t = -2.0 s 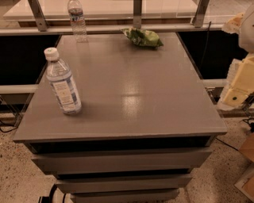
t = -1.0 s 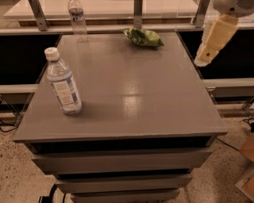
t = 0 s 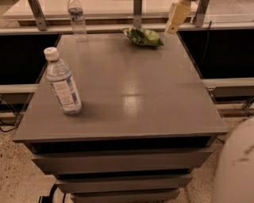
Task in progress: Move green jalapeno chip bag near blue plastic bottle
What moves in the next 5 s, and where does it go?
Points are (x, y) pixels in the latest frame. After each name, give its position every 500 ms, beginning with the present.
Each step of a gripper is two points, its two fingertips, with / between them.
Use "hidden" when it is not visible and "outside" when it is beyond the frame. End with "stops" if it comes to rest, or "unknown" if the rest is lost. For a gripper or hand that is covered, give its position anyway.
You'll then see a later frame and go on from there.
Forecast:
robot gripper with yellow fingers: (167, 35)/(170, 0) (162, 39)/(165, 0) (152, 52)/(157, 2) (150, 52)/(155, 2) (146, 50)/(152, 4) (141, 47)/(147, 7) (135, 44)/(143, 10) (135, 41)/(140, 16) (134, 37)/(137, 21) (134, 35)/(135, 26) (135, 36)/(136, 28)

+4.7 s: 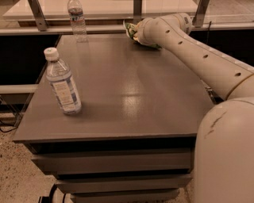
green jalapeno chip bag: (142, 36) (145, 37) (144, 40) (140, 46) (132, 57) (131, 57) (129, 60) (128, 64) (123, 69) (115, 76) (110, 81)
robot gripper with yellow fingers: (134, 36)/(135, 27) (136, 37)/(137, 28) (136, 39)/(137, 31) (133, 46)/(135, 36) (127, 59)/(129, 49) (126, 59)/(128, 50) (126, 63)/(127, 54) (128, 68)/(128, 57) (125, 71)/(124, 61) (119, 79)/(116, 68) (114, 87)/(110, 71)

